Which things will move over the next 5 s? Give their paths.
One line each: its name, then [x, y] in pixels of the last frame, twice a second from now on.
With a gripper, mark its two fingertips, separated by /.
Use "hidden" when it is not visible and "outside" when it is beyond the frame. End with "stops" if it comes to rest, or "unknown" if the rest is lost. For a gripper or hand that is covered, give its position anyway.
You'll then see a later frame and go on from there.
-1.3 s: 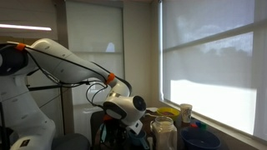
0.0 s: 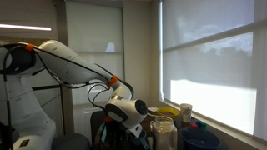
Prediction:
small teal measuring cup: hidden hidden [126, 127] [128, 127] [129, 127] [129, 127] [131, 127] [133, 127] stops
gripper: [114, 135]/[114, 134] [115, 136]/[115, 134] [116, 134]/[115, 134] [119, 137]/[119, 137] [124, 136]/[123, 136] [125, 137]/[124, 137] [128, 135]/[127, 136] [131, 133]/[130, 134] [132, 132]/[131, 133] [135, 131]/[134, 131] [136, 131]/[133, 134]

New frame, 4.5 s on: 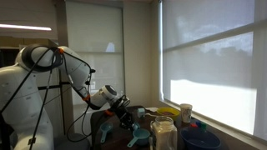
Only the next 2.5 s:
gripper: [135, 131]/[134, 131] [136, 131]/[133, 134] [137, 123]/[130, 129] [134, 112]/[124, 117] [133, 109]/[123, 109] [132, 112]/[123, 106]

